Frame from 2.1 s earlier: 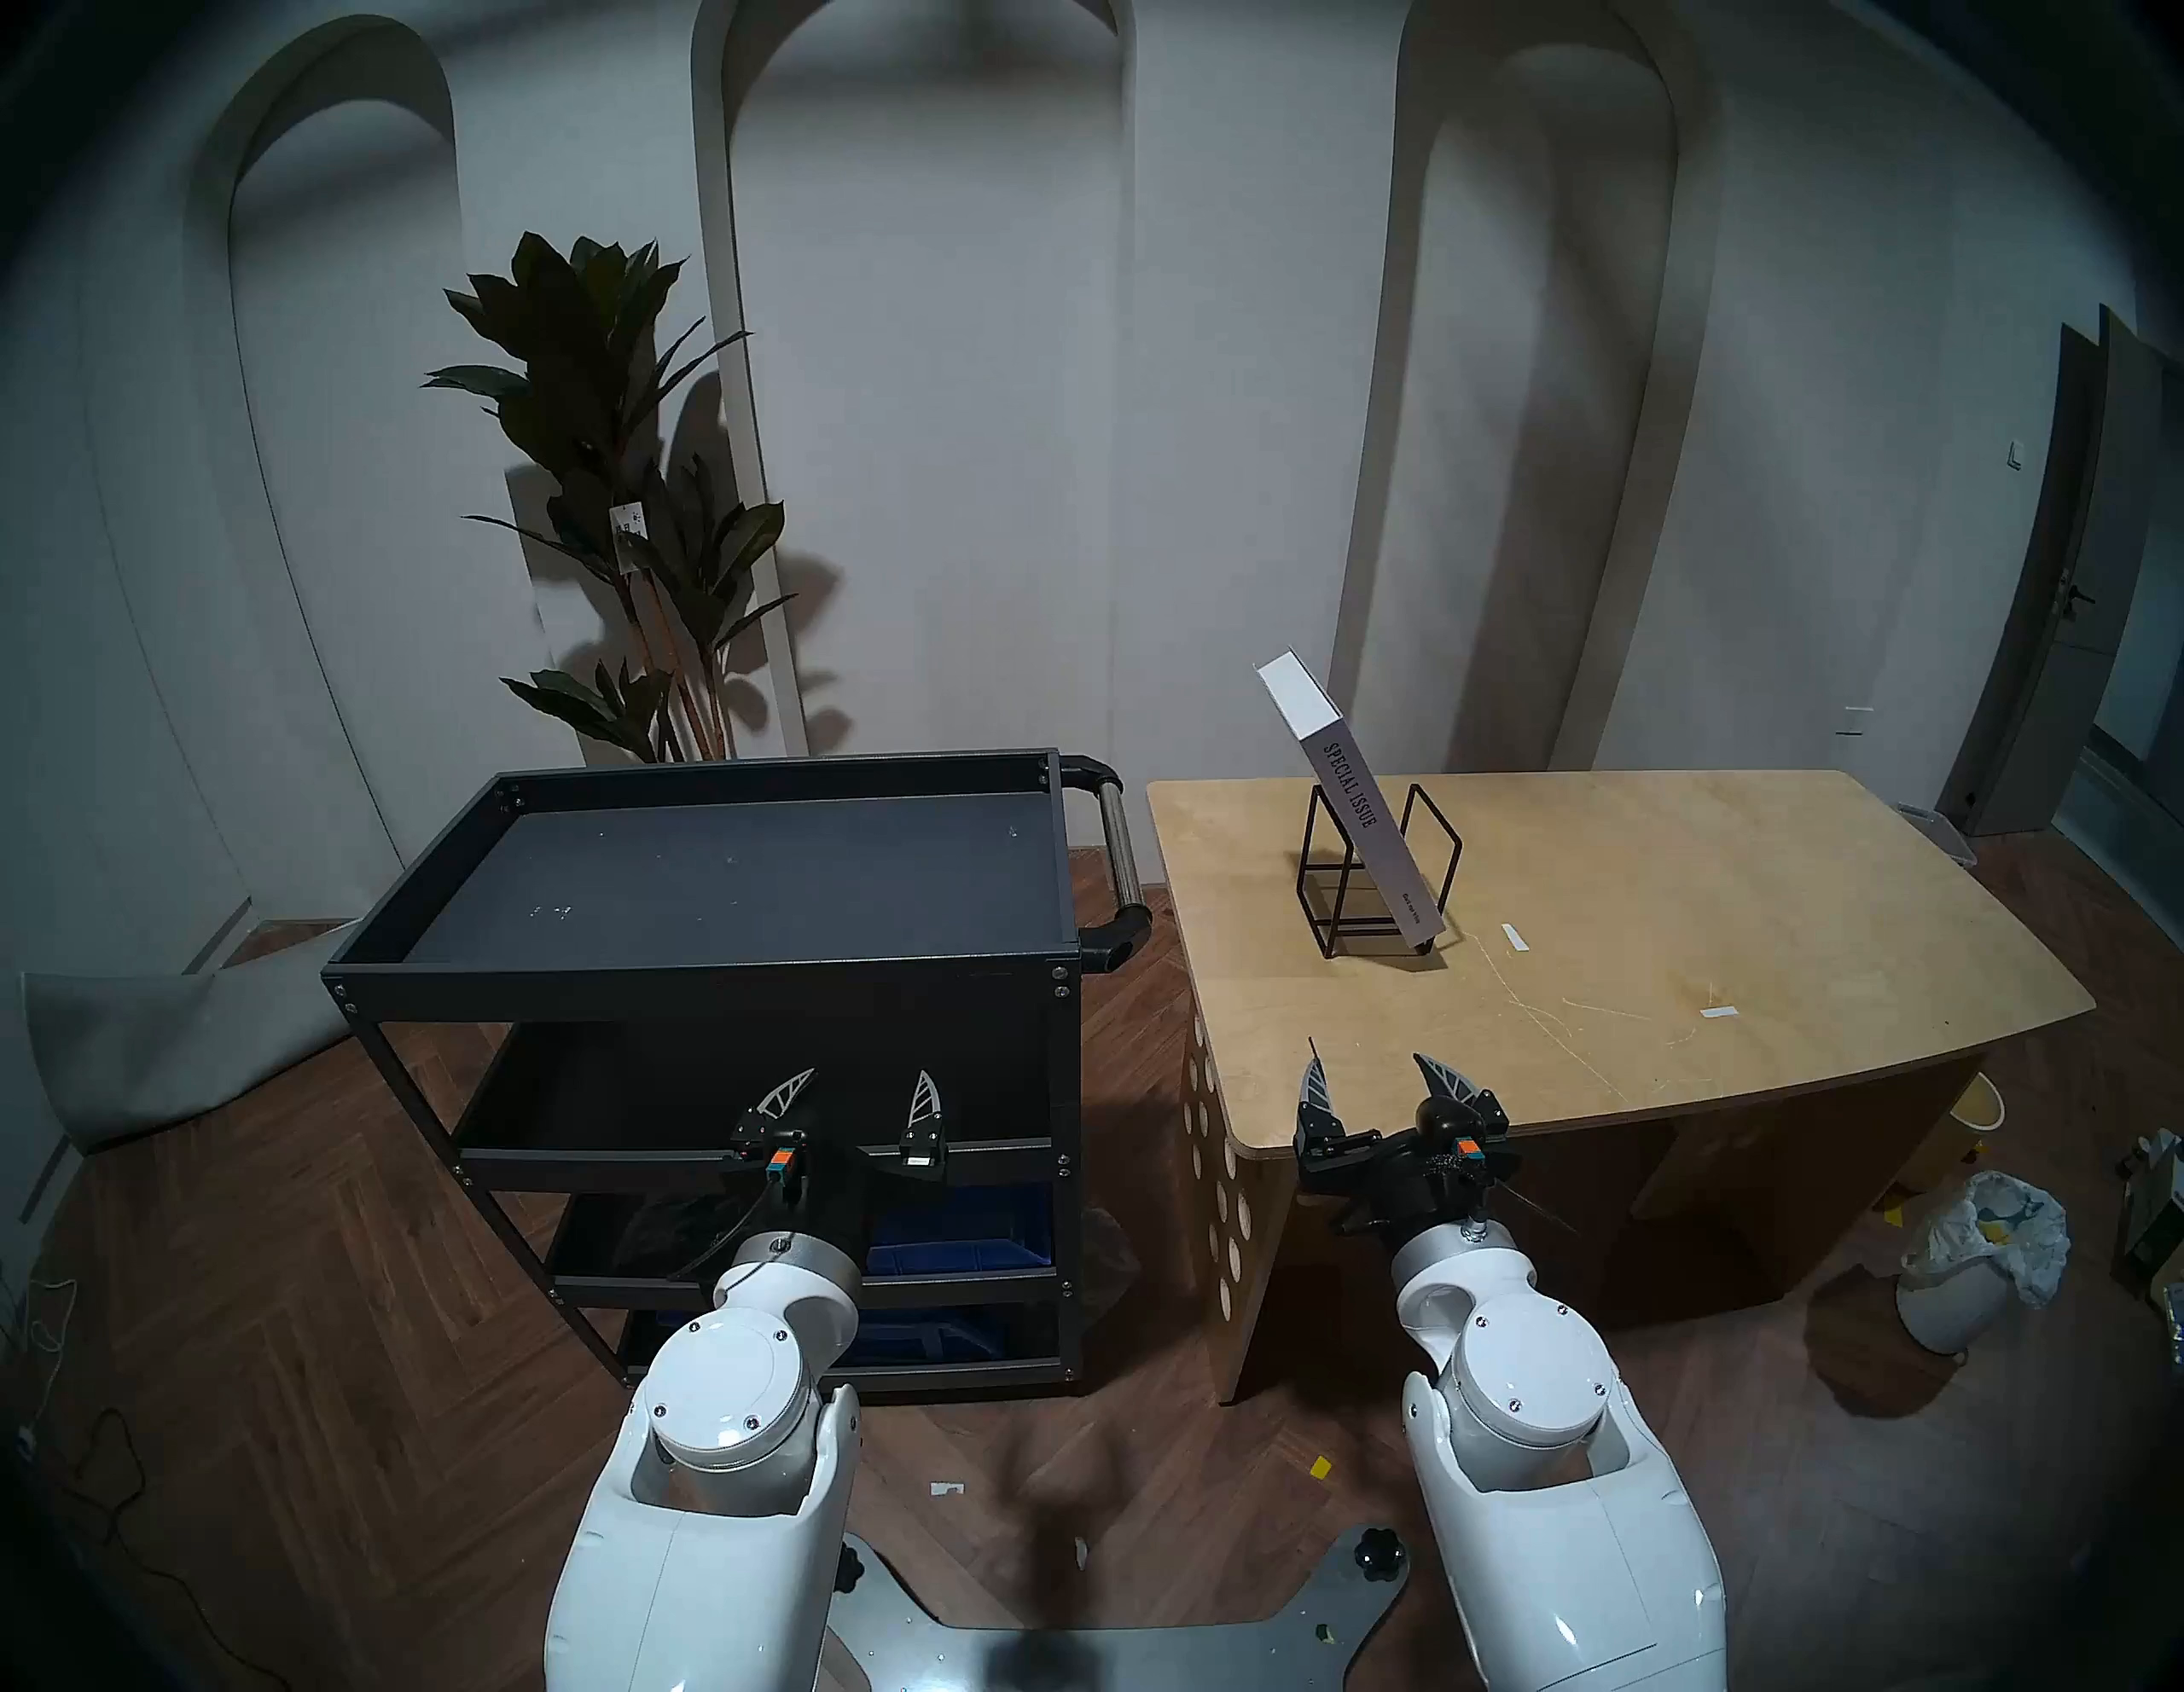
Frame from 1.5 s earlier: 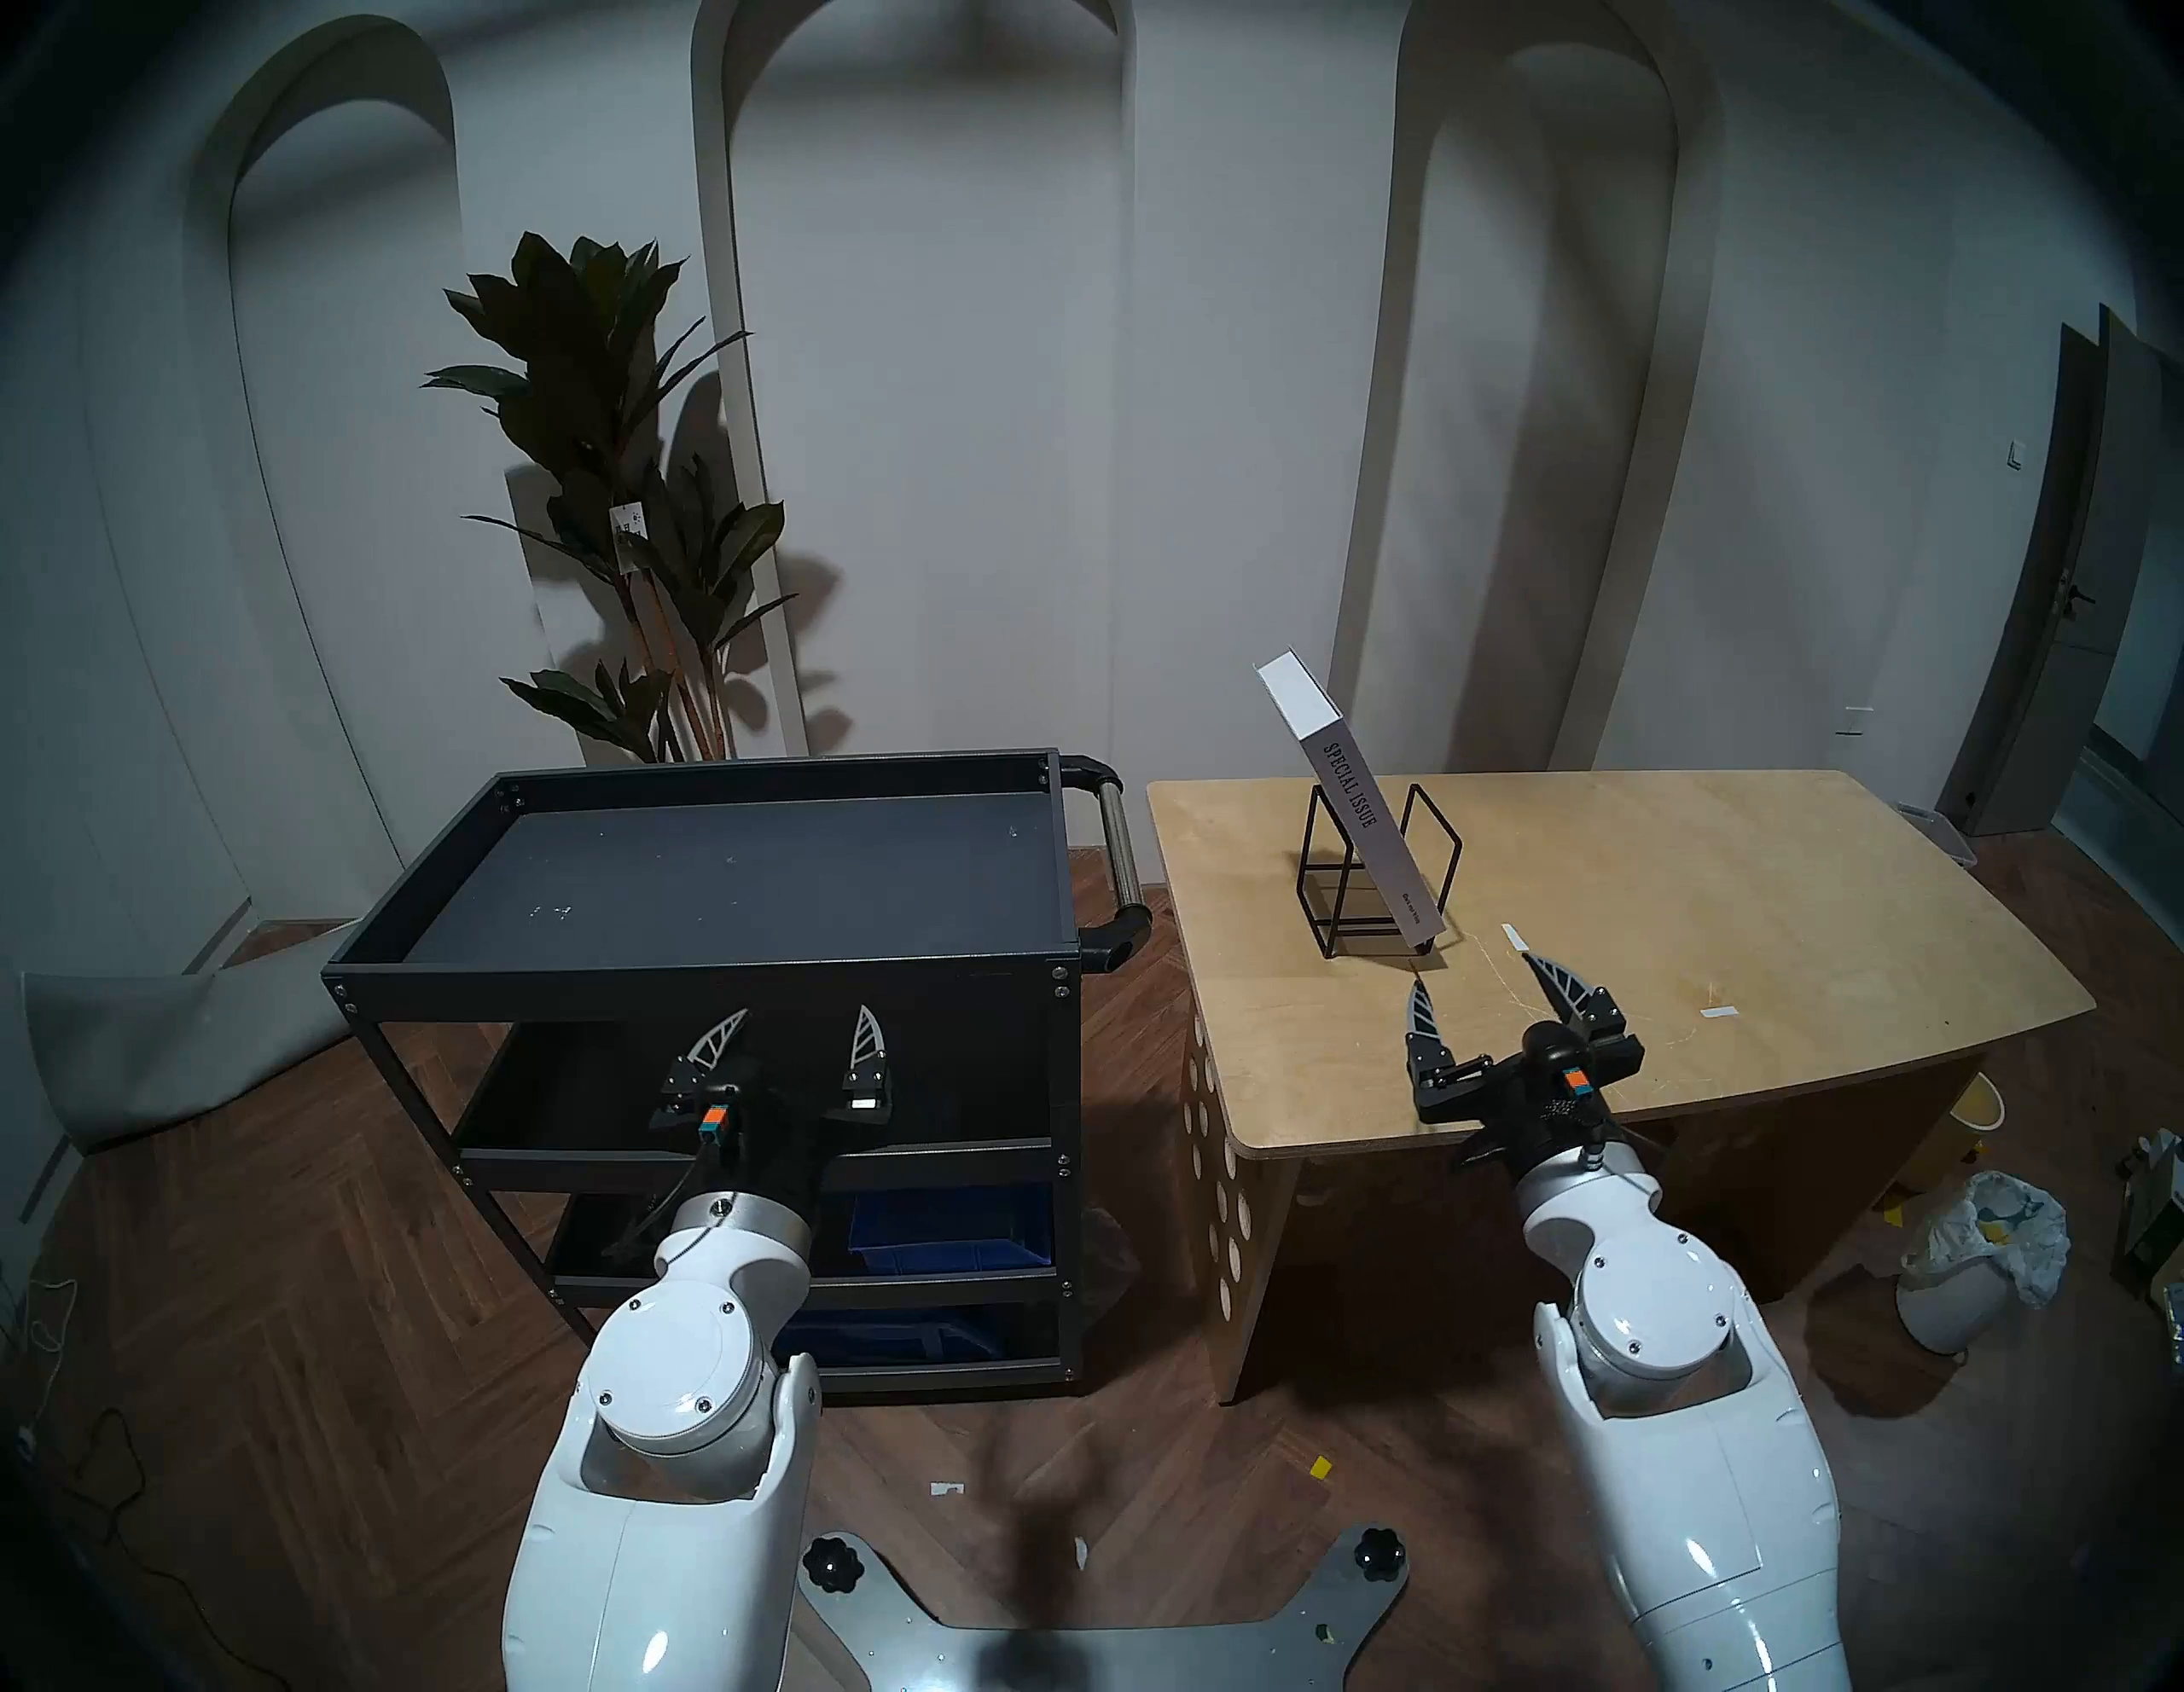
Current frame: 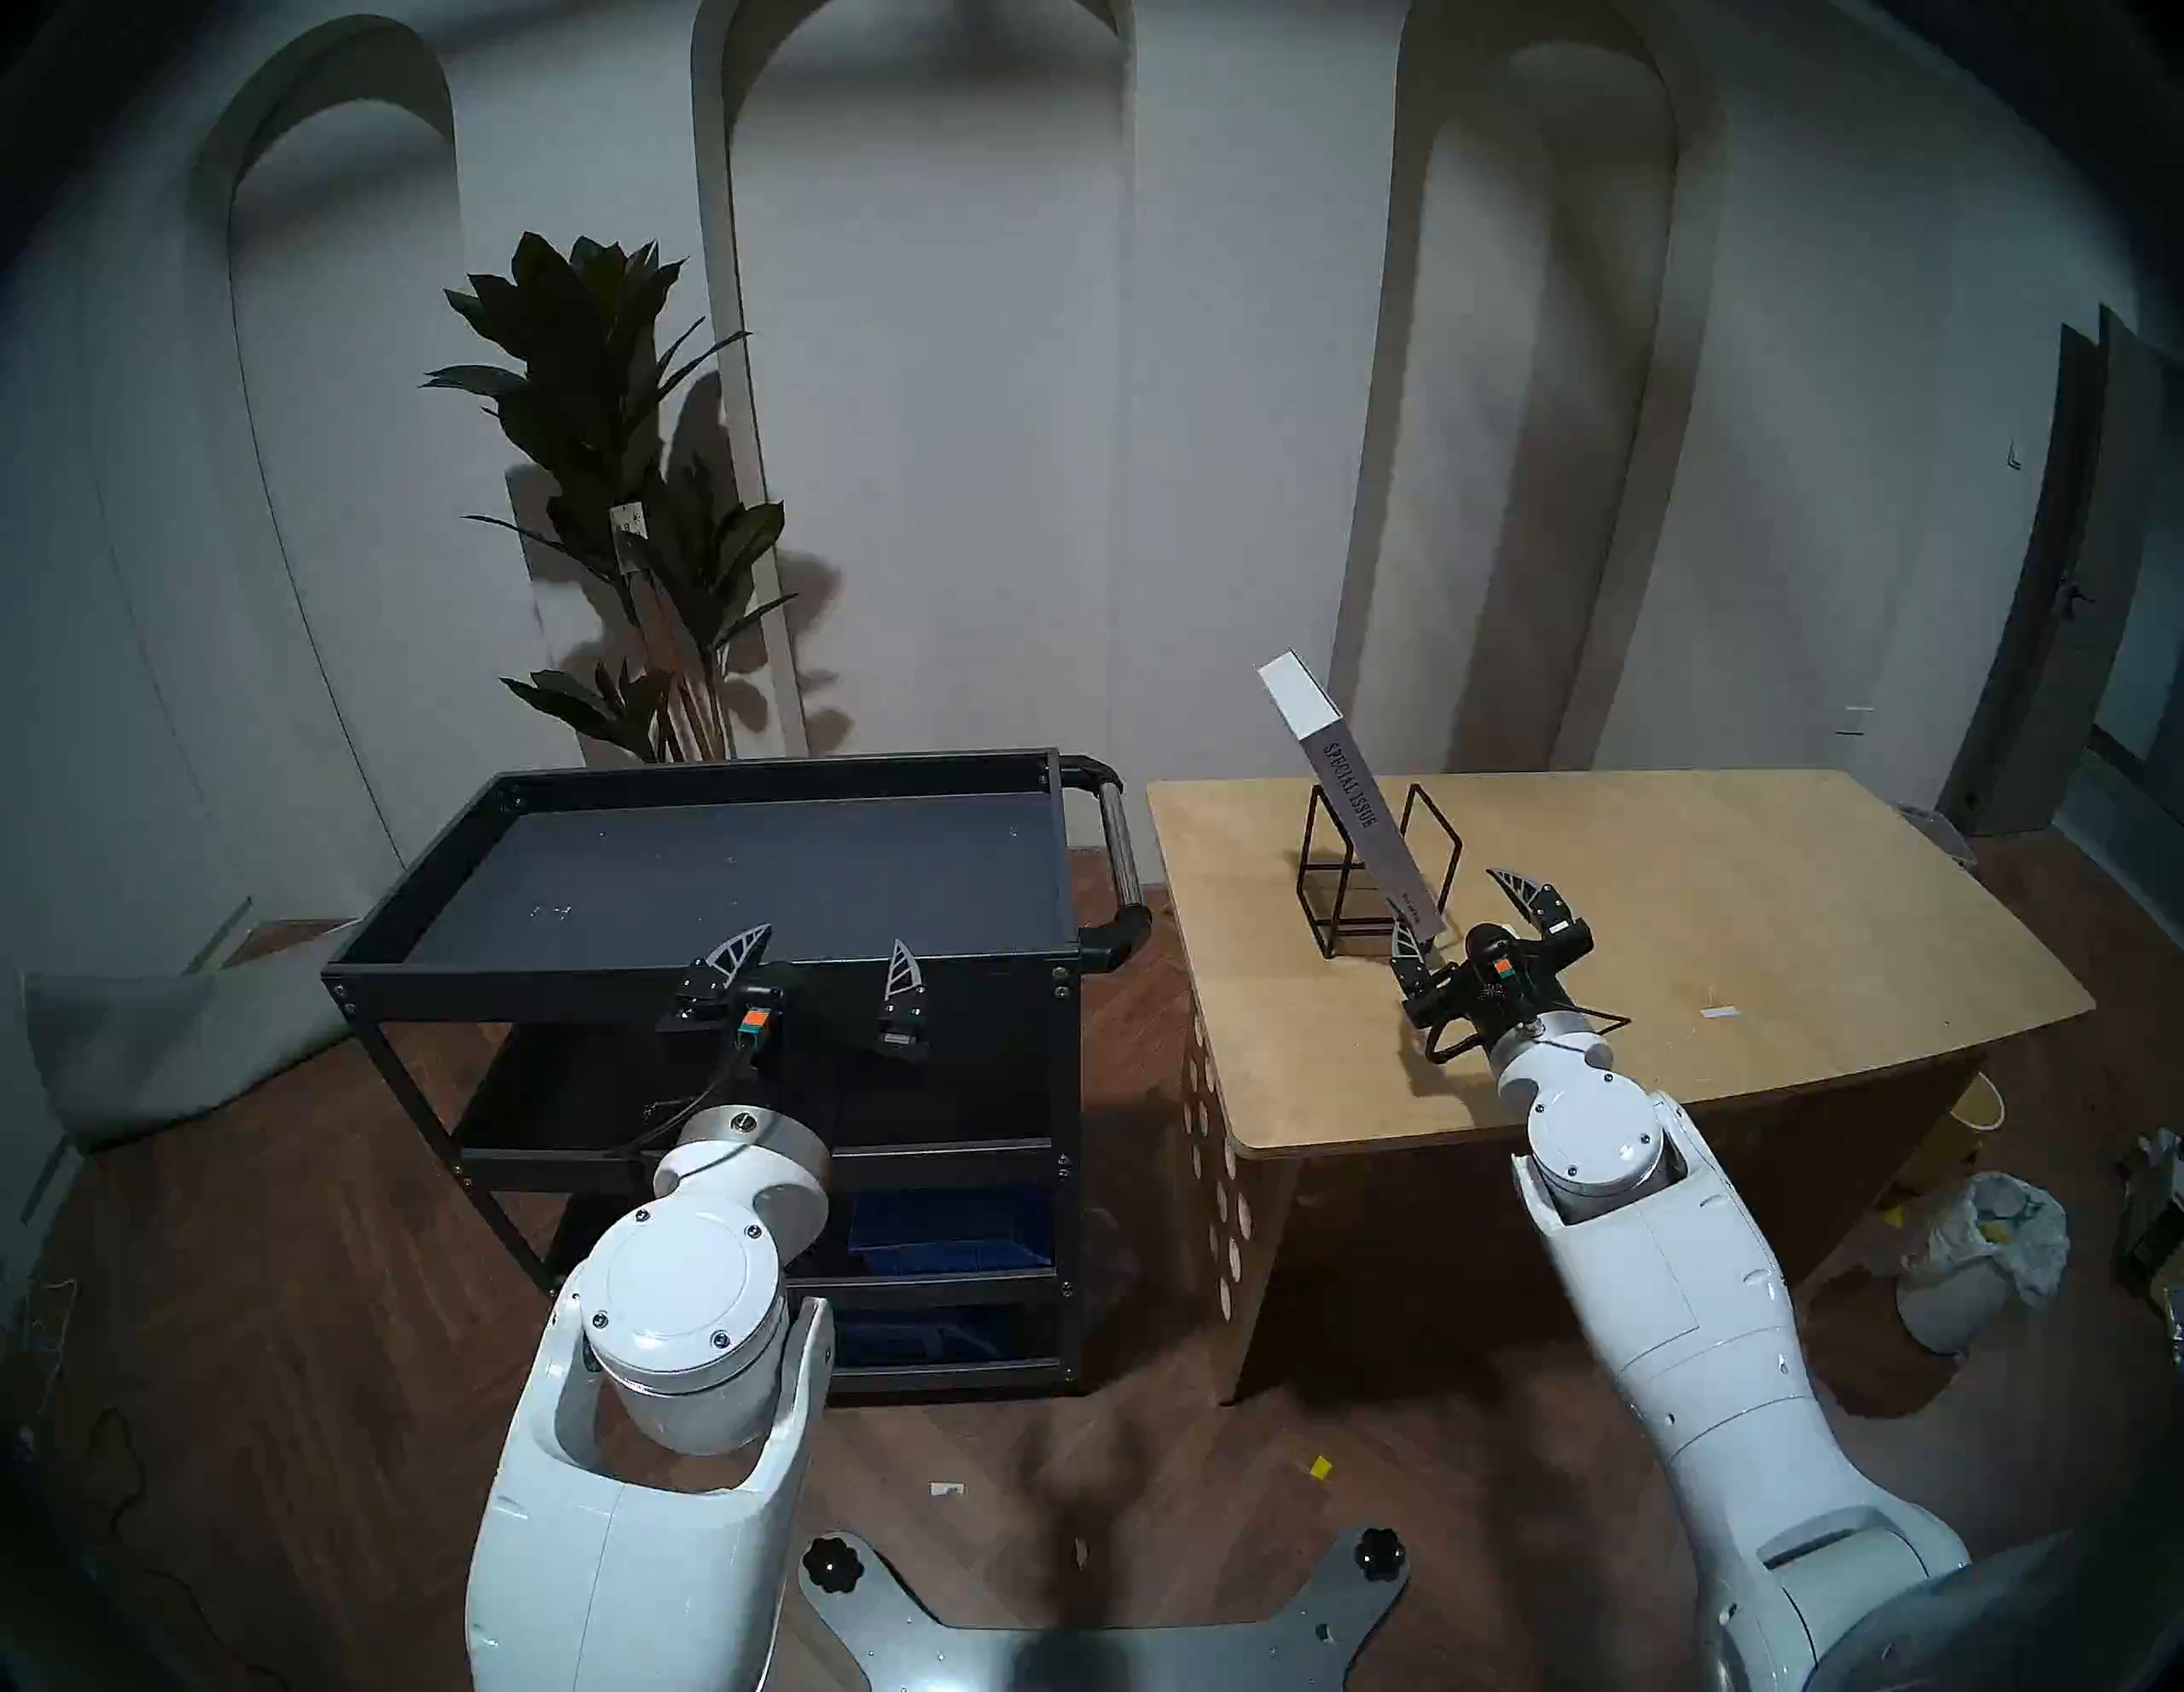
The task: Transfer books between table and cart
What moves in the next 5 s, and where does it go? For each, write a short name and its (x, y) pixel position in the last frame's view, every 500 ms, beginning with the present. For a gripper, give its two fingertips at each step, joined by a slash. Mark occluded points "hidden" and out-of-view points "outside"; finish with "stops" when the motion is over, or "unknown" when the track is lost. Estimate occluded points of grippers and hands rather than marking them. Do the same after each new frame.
gray hardcover book: (1351, 798) (1351, 798) (1351, 798) (1351, 798) (1351, 798) (1351, 798) (1351, 798) (1351, 798) (1351, 798) (1360, 796) (1375, 759)
left gripper: (768, 925)/(897, 942) (768, 918)/(899, 932) (764, 917)/(897, 931) (747, 925)/(880, 936) (733, 926)/(866, 936) (724, 933)/(858, 942) (714, 946)/(850, 954) (714, 954)/(850, 959) (721, 953)/(857, 959) (719, 950)/(858, 956) (709, 940)/(848, 944)
right gripper: (1396, 911)/(1488, 870) (1381, 909)/(1472, 869) (1368, 899)/(1459, 860) (1360, 892)/(1447, 849) (1368, 891)/(1454, 849) (1365, 891)/(1453, 850) (1353, 886)/(1441, 845) (1352, 886)/(1441, 843) (1361, 887)/(1446, 845) (1381, 887)/(1443, 860) (1395, 856)/(1446, 841)

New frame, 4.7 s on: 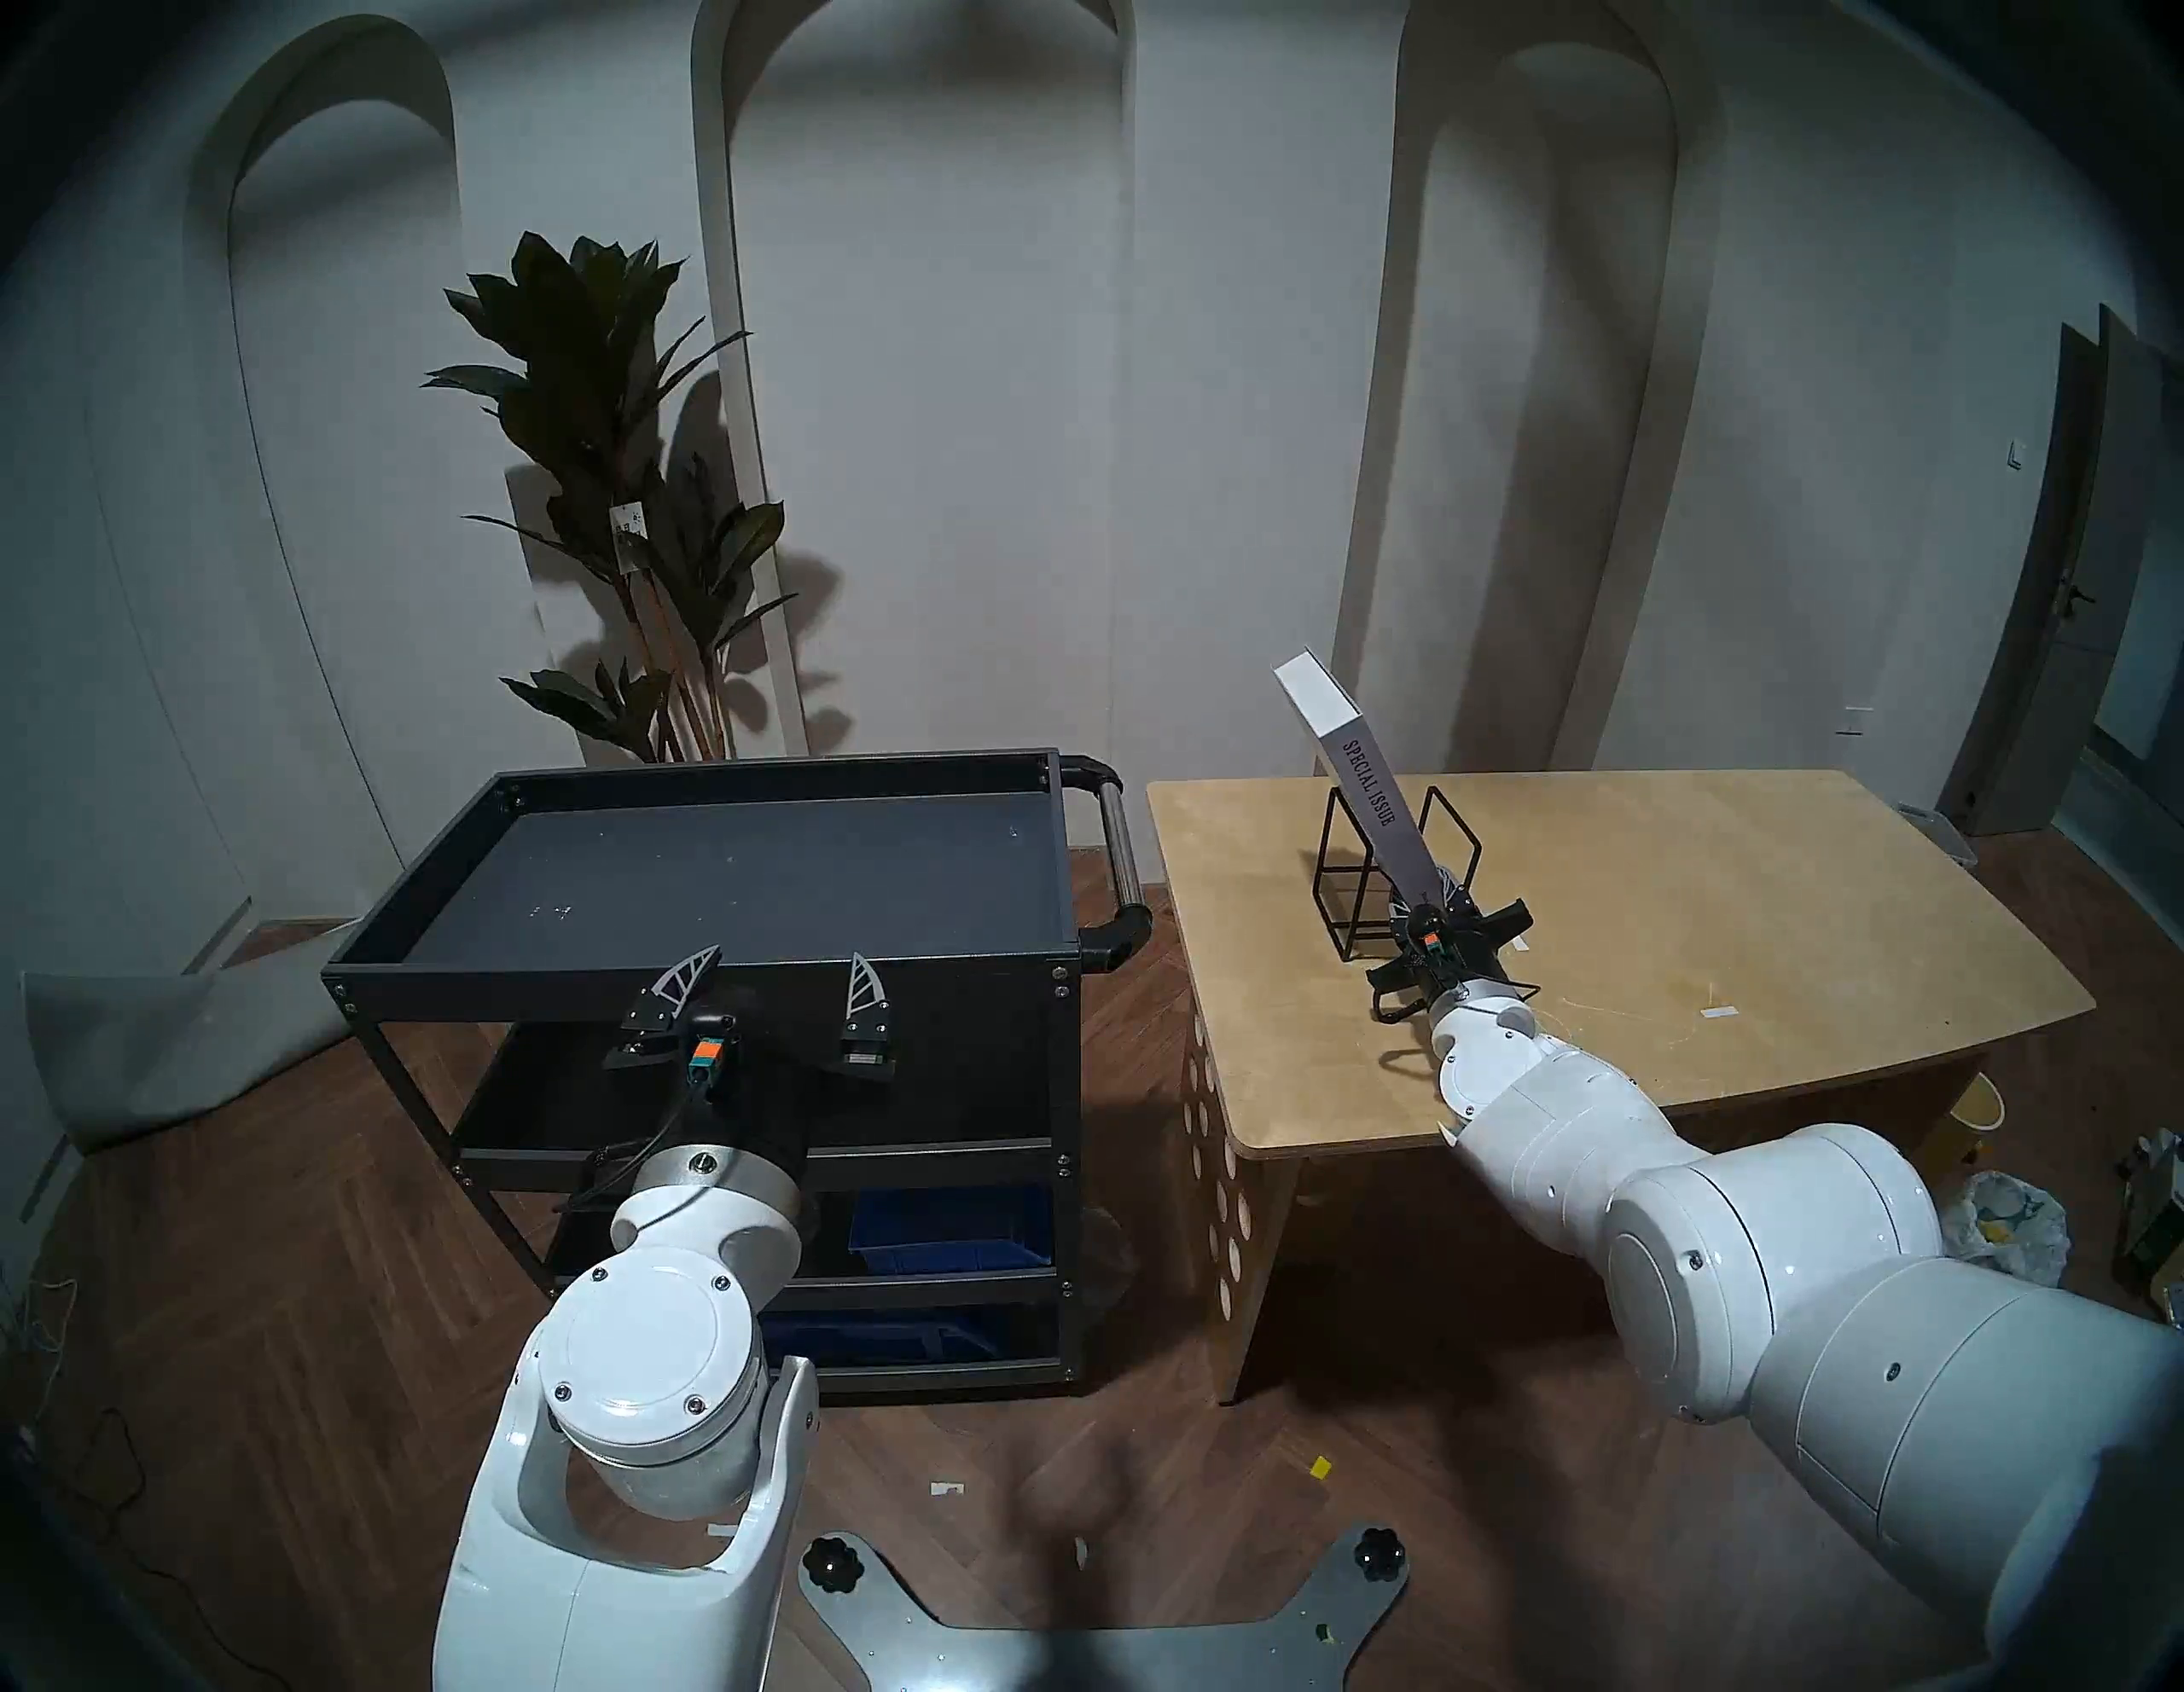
gray hardcover book: (1365, 795) (1381, 735) (1397, 675) (1384, 617) (1271, 566) (1217, 536) (1172, 530) (1112, 571) (1054, 594) (1018, 594) (981, 594)
left gripper: (717, 948)/(857, 955) (703, 935)/(842, 937) (690, 922)/(827, 919) (666, 883)/(805, 875) (616, 744)/(766, 729) (635, 622)/(786, 602) (696, 559)/(849, 552) (779, 507)/(929, 531) (792, 484)/(935, 508) (828, 489)/(948, 508) (865, 494)/(962, 508)
right gripper: (1392, 887)/(1440, 870) (1397, 835)/(1450, 822) (1402, 782)/(1460, 775) (1380, 732)/(1442, 729) (1260, 693)/(1325, 691) (1184, 663)/(1246, 669) (1129, 647)/(1183, 662) (1076, 674)/(1127, 694) (1037, 706)/(1089, 713) (1007, 713)/(1058, 718) (976, 721)/(1028, 723)

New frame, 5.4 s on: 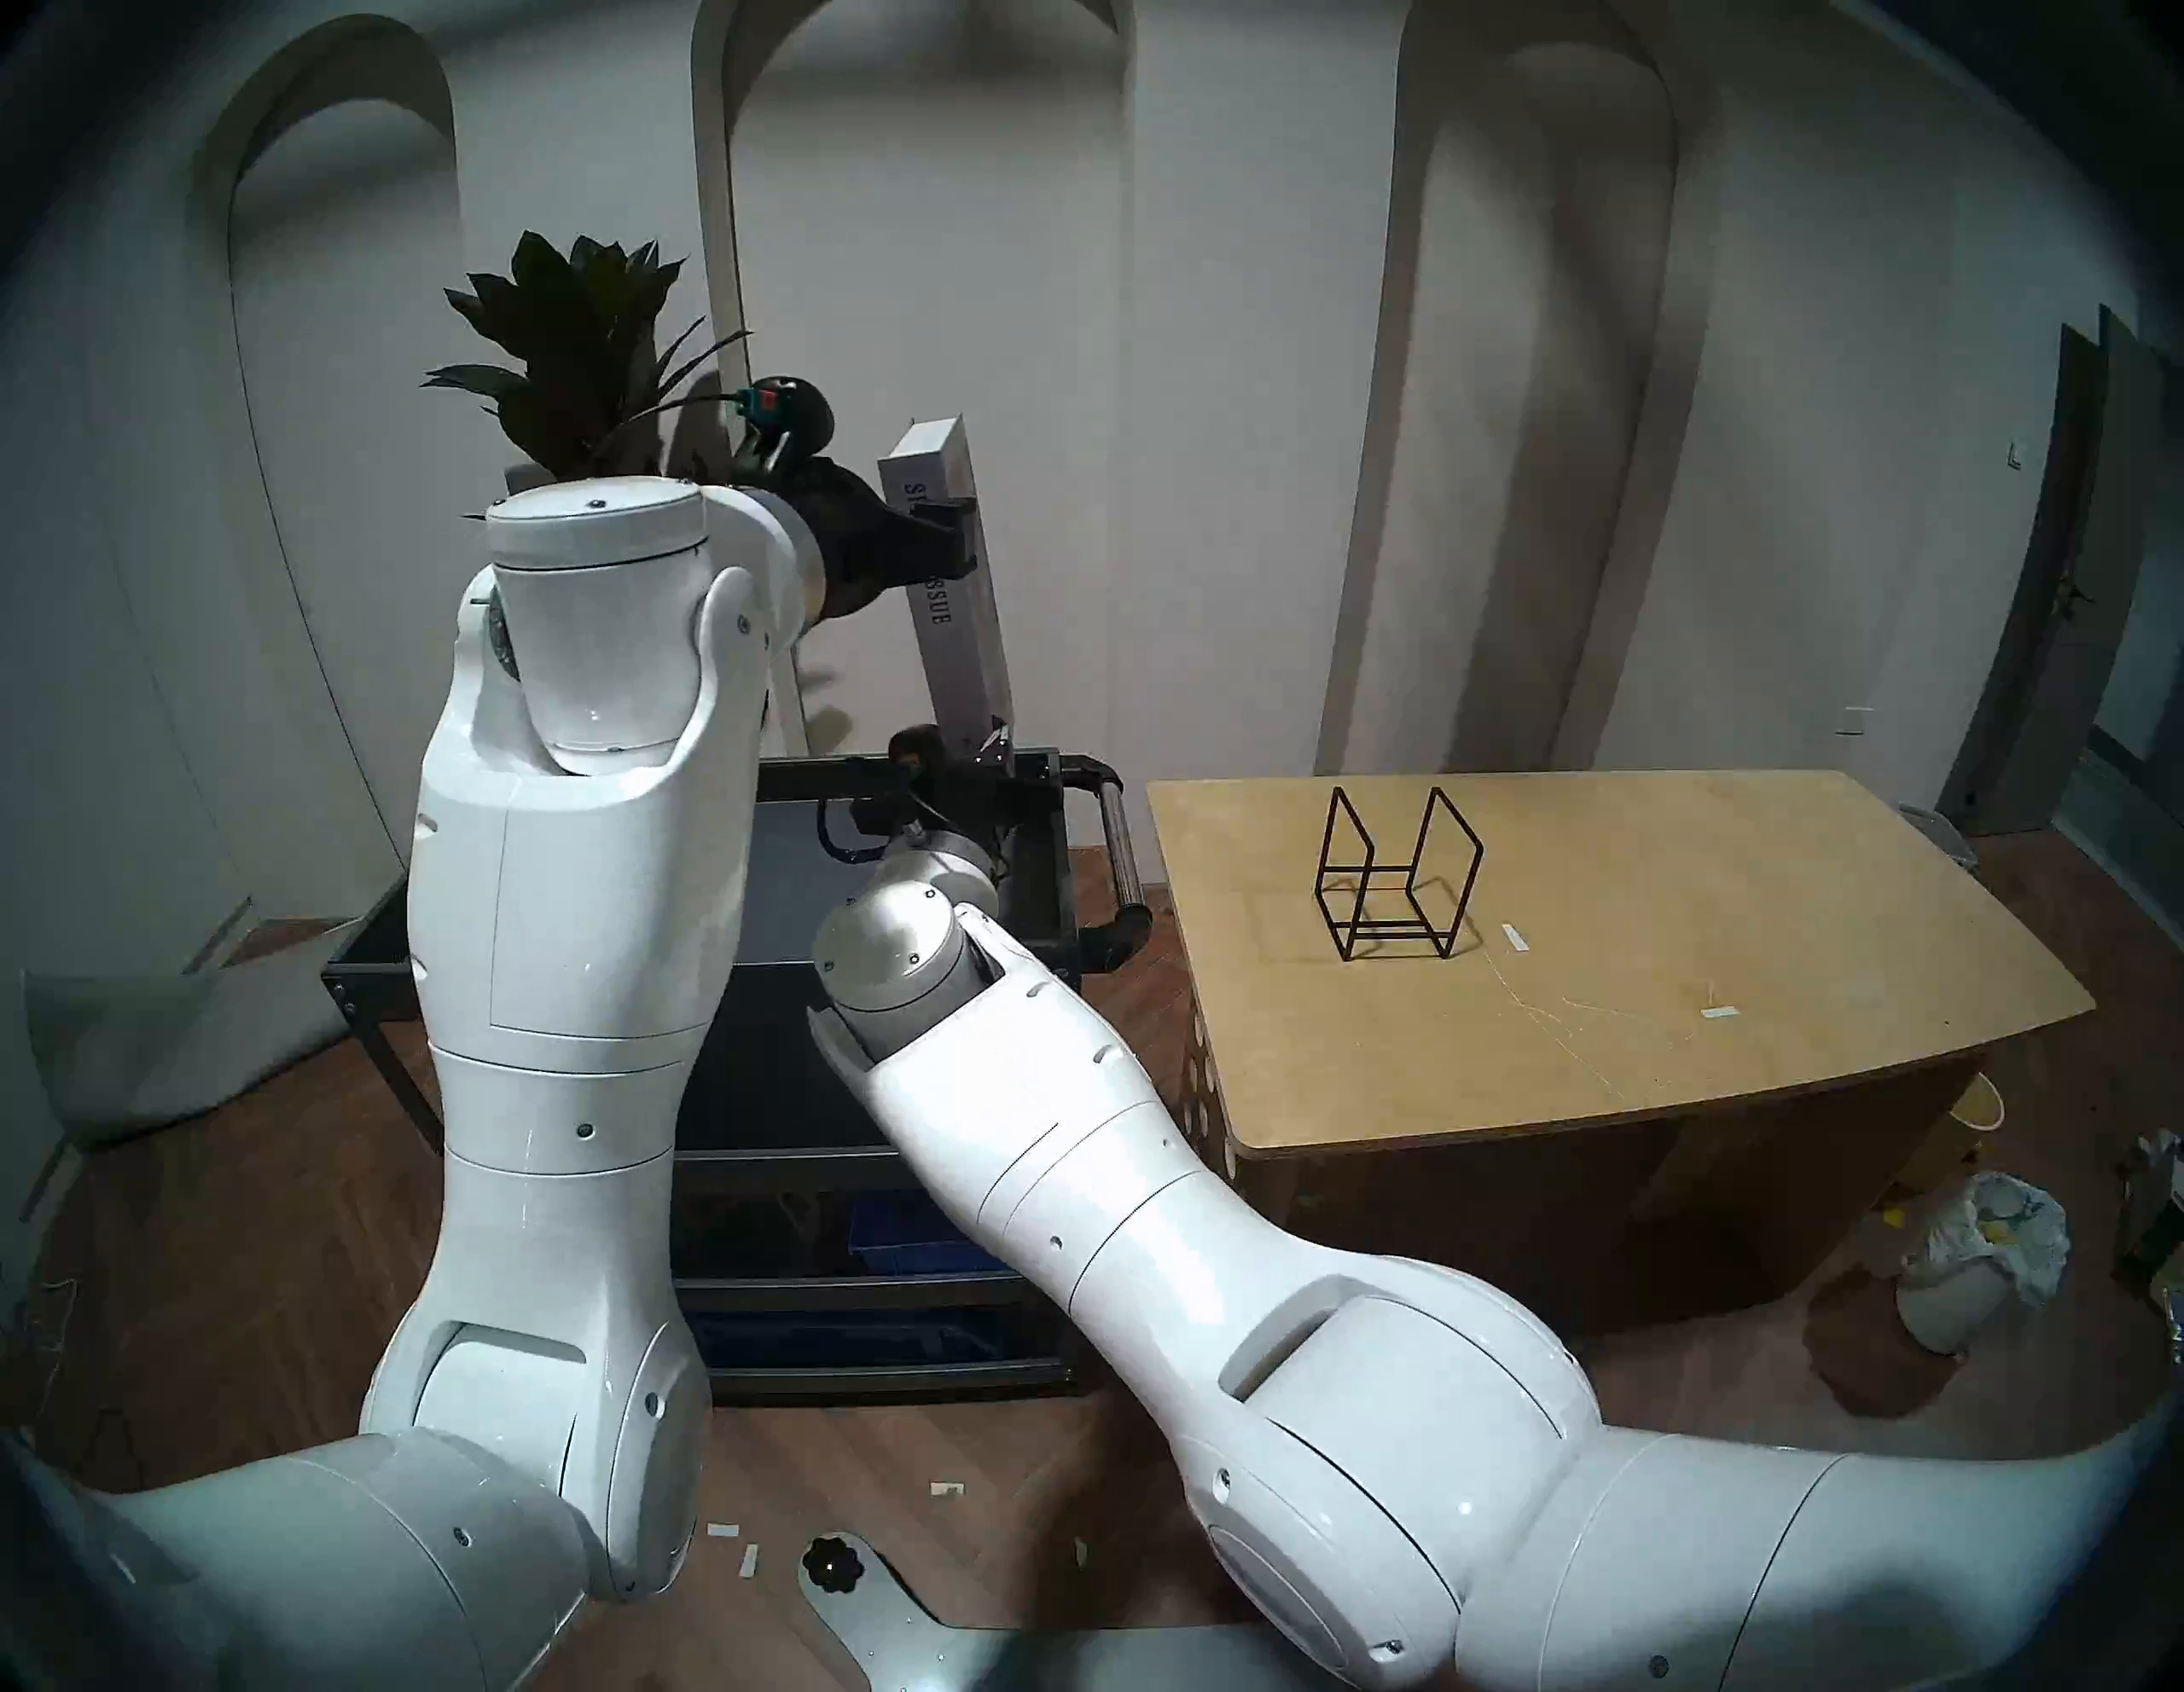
gray hardcover book: (952, 594) (960, 615) (967, 637) (966, 643) (969, 651) (967, 646) (958, 637) (952, 629) (935, 616) (925, 654) (918, 703)
left gripper: (894, 498)/(973, 508) (903, 512)/(982, 528) (913, 526)/(991, 549) (923, 527)/(1004, 544) (934, 546)/(1007, 562) (945, 544)/(1009, 558) (941, 539)/(1003, 552) (937, 536)/(1000, 548) (919, 532)/(977, 543) (905, 580)/(964, 590) (892, 641)/(953, 648)
right gripper: (952, 727)/(1003, 727) (961, 741)/(1016, 739) (971, 755)/(1028, 751) (976, 758)/(1031, 755) (976, 760)/(1035, 757) (969, 757)/(1041, 754) (938, 756)/(1054, 754) (923, 752)/(1056, 754) (949, 765)/(1082, 762) (1122, 714)/(1254, 721) (1330, 647)/(1460, 666)

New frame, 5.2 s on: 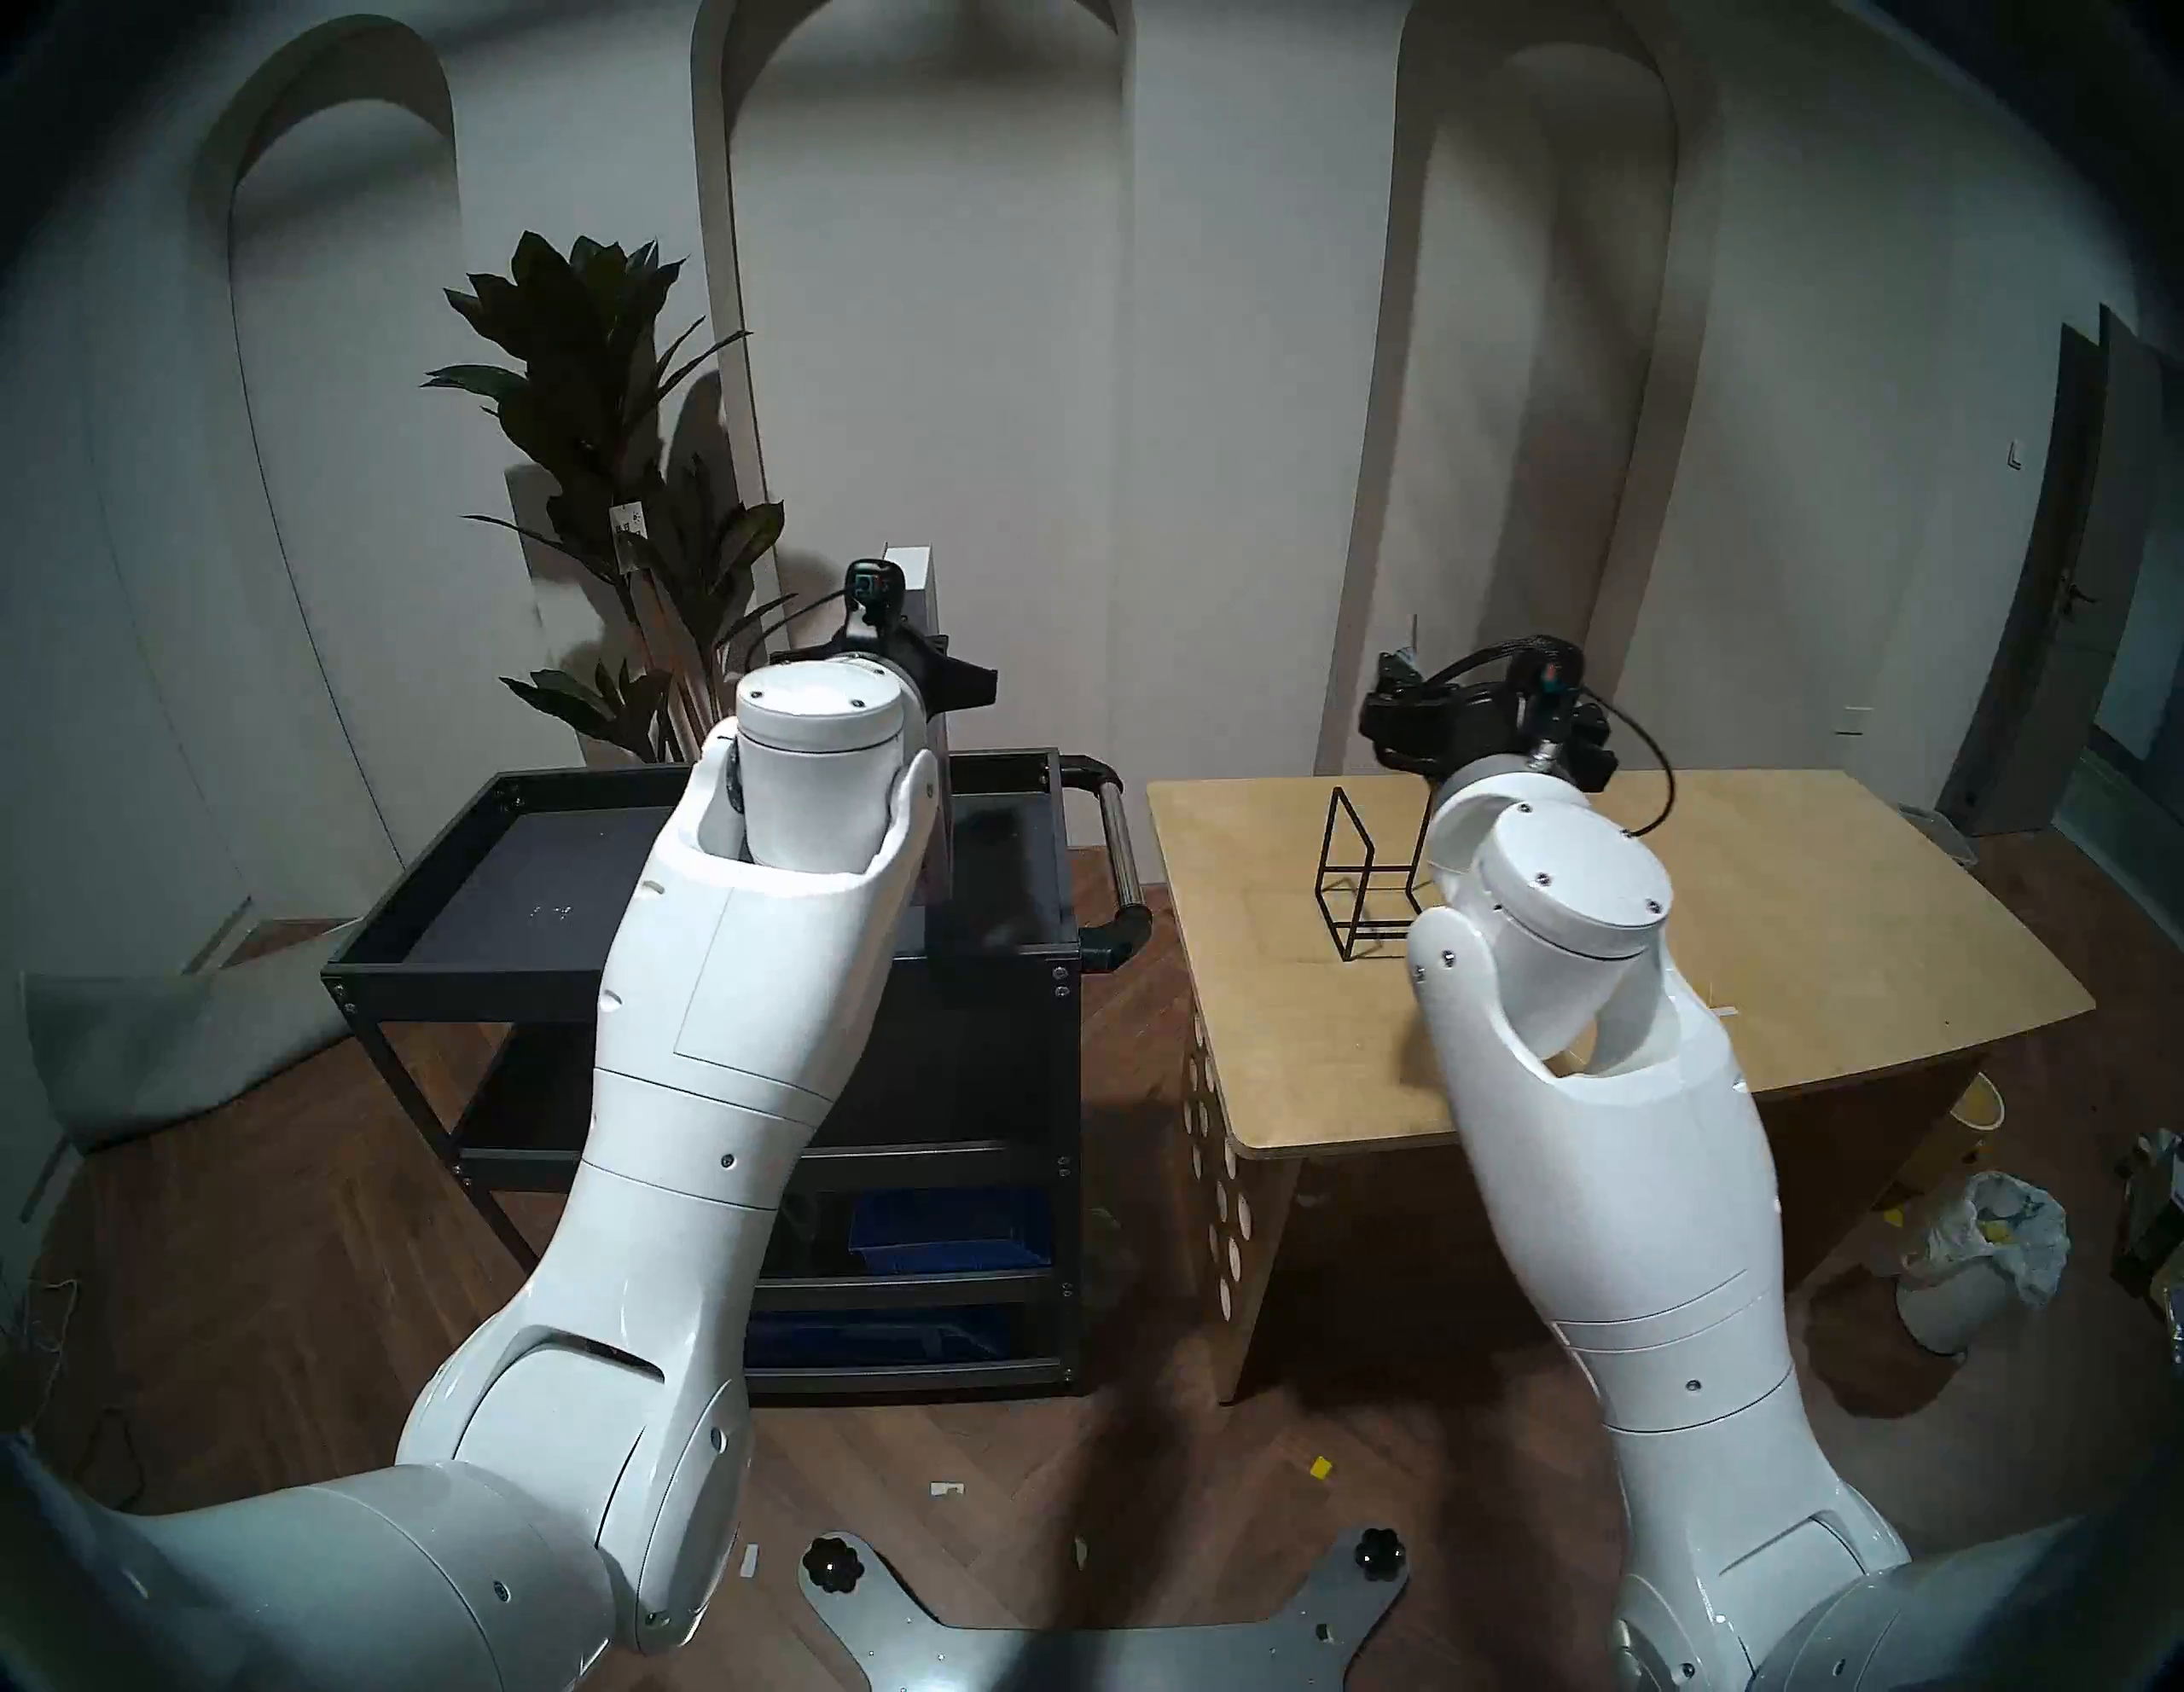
left gripper: (887, 665)/(949, 672) (887, 671)/(946, 675) (887, 689)/(945, 693) (897, 699)/(955, 703) (908, 696)/(966, 703) (910, 696)/(970, 705) (903, 699)/(975, 711) (867, 696)/(977, 712) (816, 679)/(941, 696) (756, 678)/(893, 695) (706, 710)/(857, 723)
right gripper: (1413, 621)/(1543, 645) (1504, 666)/(1616, 696) (1505, 682)/(1617, 716) (1519, 672)/(1631, 710) (1529, 672)/(1641, 713) (1521, 672)/(1634, 713) (1511, 672)/(1624, 712) (1494, 670)/(1610, 710) (1467, 666)/(1580, 718) (1422, 682)/(1535, 739) (1392, 689)/(1501, 754)

